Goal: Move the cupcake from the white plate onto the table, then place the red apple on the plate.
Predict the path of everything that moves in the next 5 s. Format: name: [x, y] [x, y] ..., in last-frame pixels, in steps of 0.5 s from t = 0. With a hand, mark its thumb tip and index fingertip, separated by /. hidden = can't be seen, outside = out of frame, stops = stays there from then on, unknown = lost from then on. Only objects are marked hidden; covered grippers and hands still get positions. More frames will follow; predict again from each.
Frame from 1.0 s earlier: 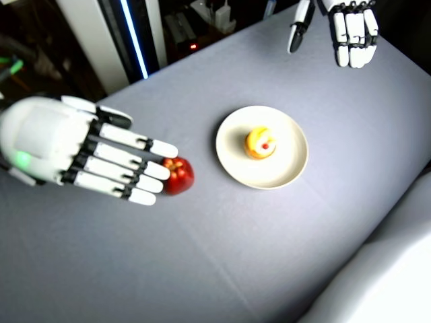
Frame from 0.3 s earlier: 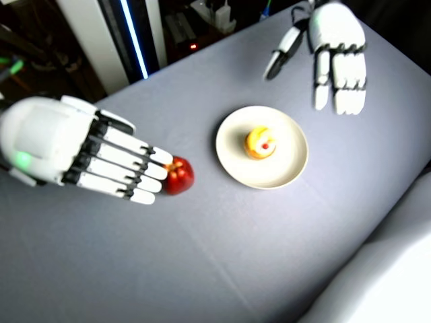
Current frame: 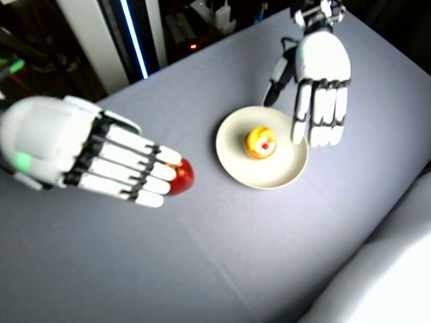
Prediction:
yellow cupcake with cherry: [260, 143] [260, 143] [261, 137] [286, 111] [302, 92] [314, 83] [305, 100] stops
left robot hand: [139, 133]/[178, 159] [141, 137]/[187, 153] [143, 137]/[191, 153] [143, 136]/[190, 152] [141, 137]/[187, 154] [139, 139]/[185, 154] [139, 139]/[182, 155] [152, 128]/[195, 139] [164, 148]/[205, 162] [170, 156]/[199, 166] [255, 111]/[283, 117]
right robot hand: [267, 104]/[297, 141] [245, 118]/[263, 164] [248, 131]/[261, 161] [275, 101]/[284, 133] [291, 87]/[301, 113] [300, 82]/[315, 106] [299, 85]/[321, 112] [298, 64]/[331, 83] [293, 54]/[338, 63] [296, 46]/[345, 52] [294, 46]/[343, 51]

